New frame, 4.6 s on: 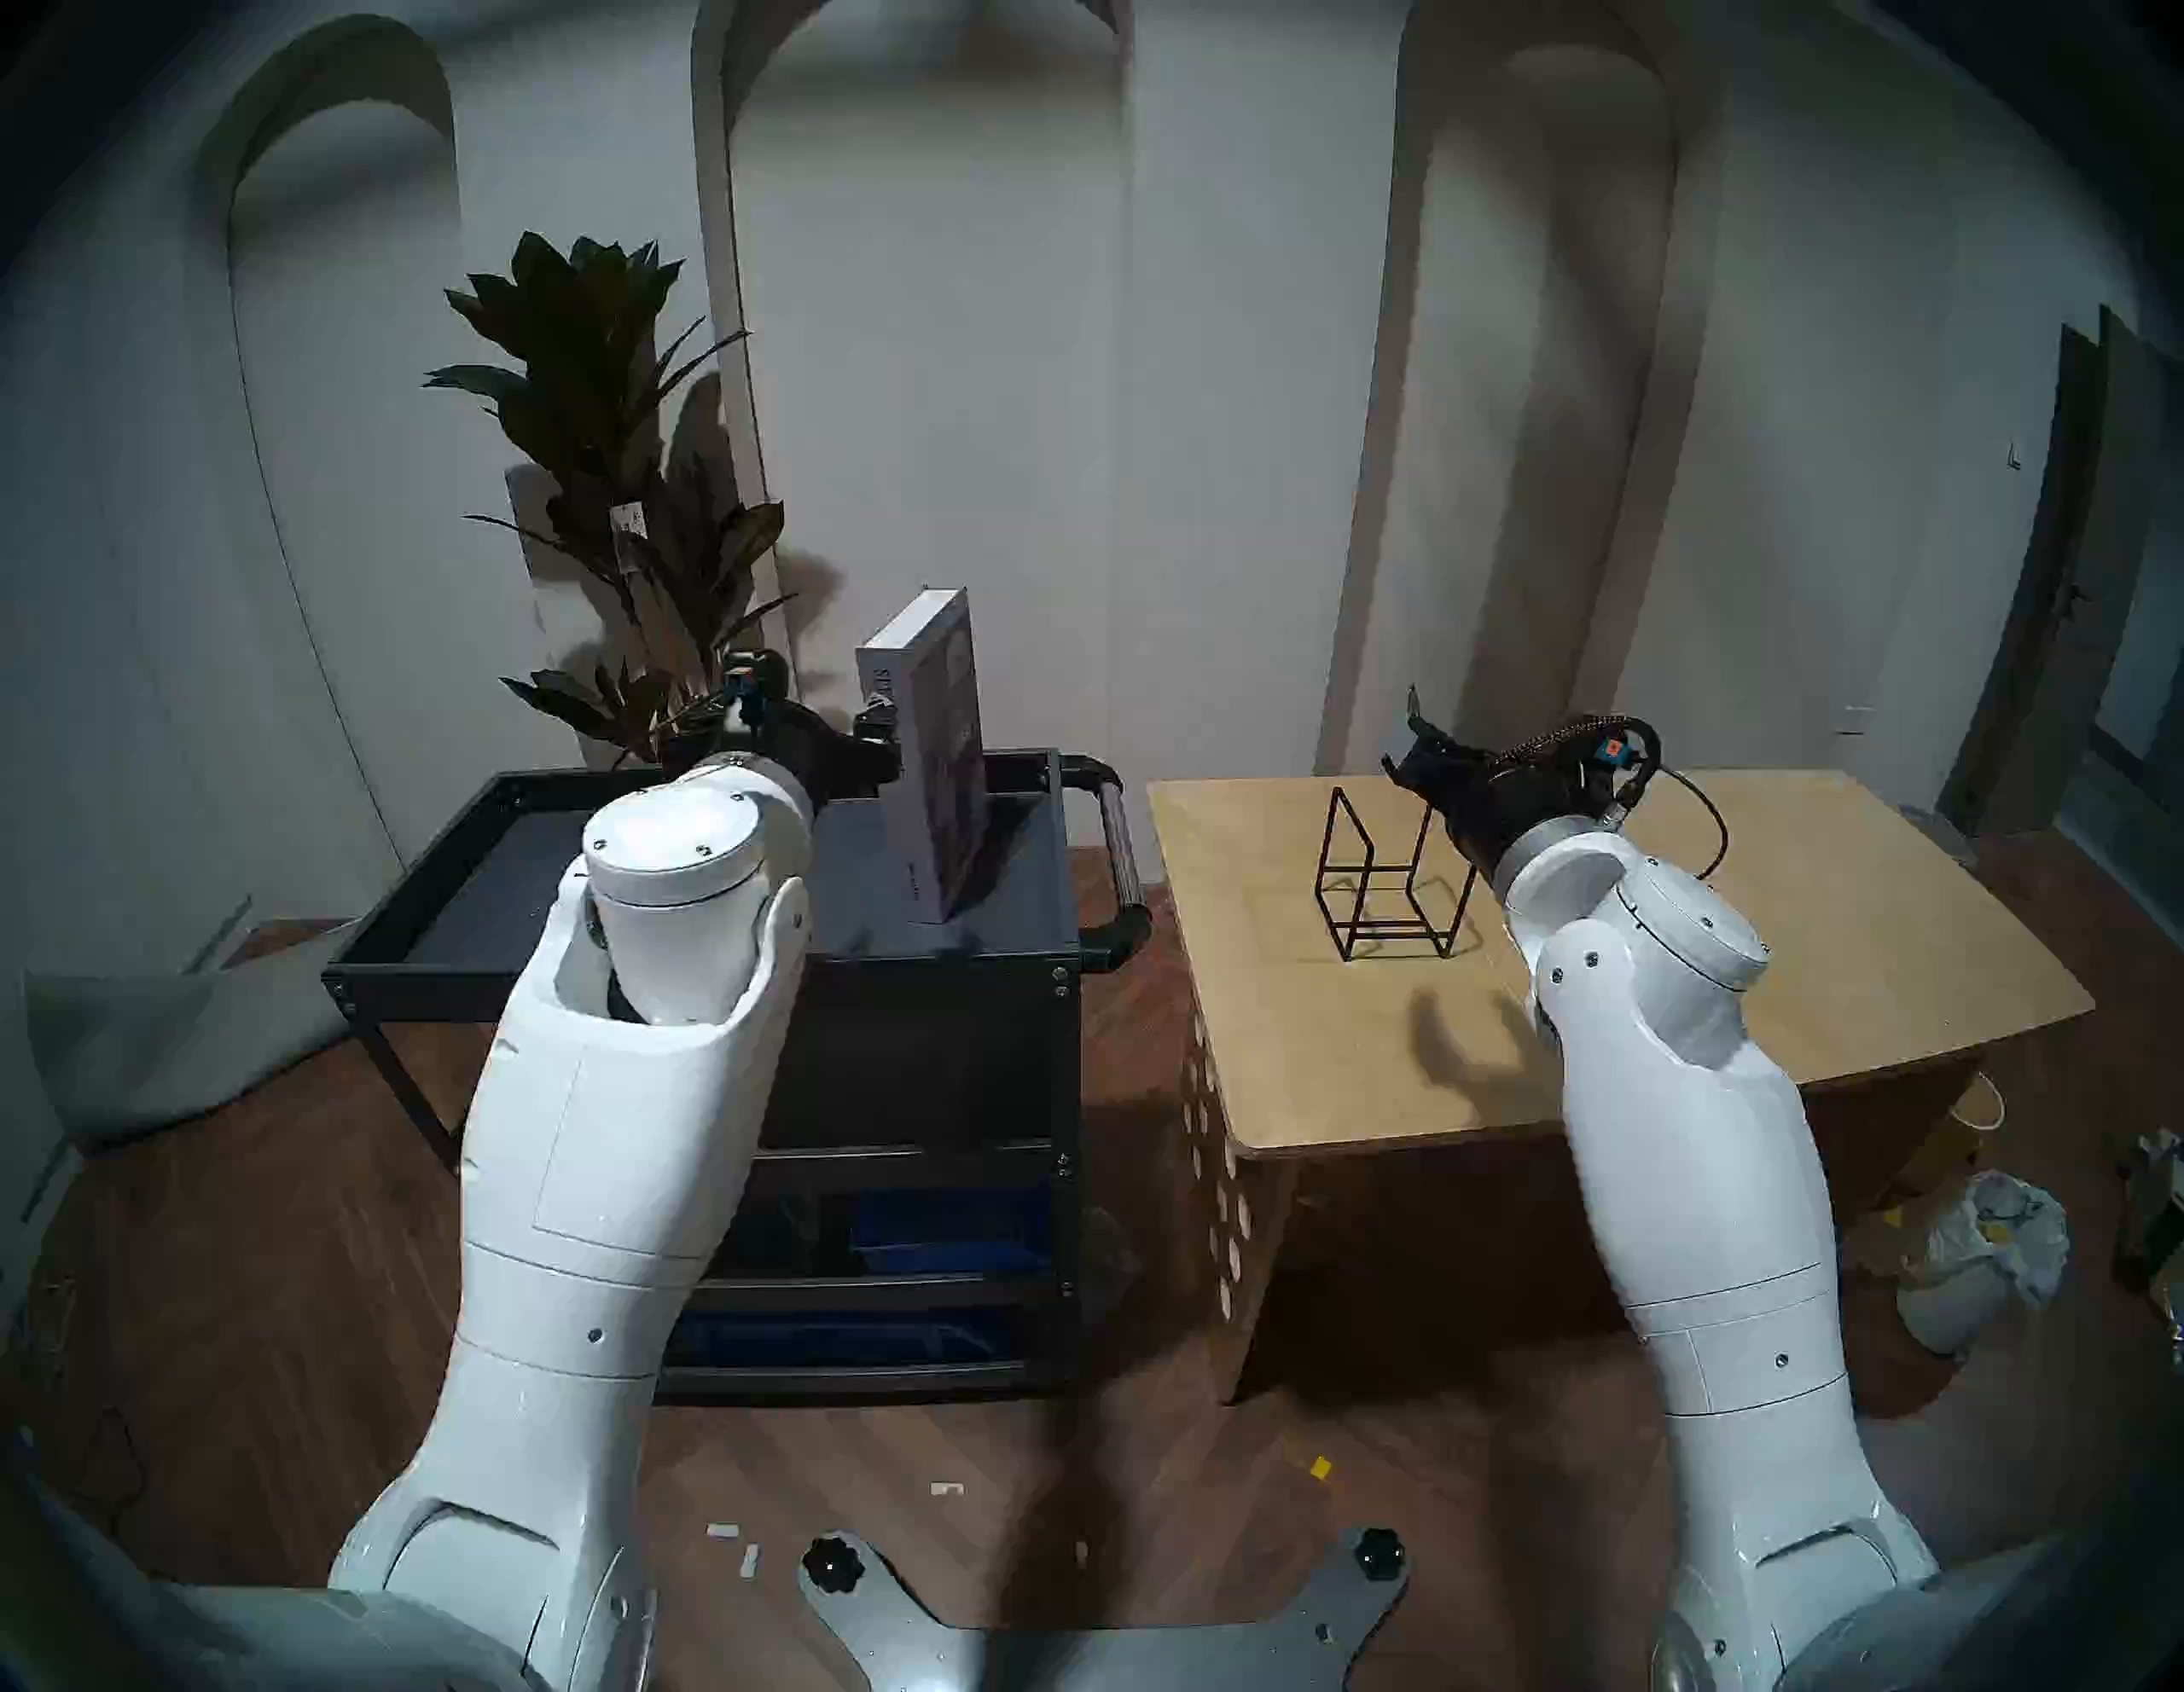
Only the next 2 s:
left gripper: (744, 679)/(884, 696) (699, 721)/(848, 735) (676, 764)/(815, 777) (689, 747)/(812, 758) (689, 727)/(812, 743)
right gripper: (1413, 686)/(1525, 744) (1388, 689)/(1493, 754) (1372, 691)/(1460, 754) stops

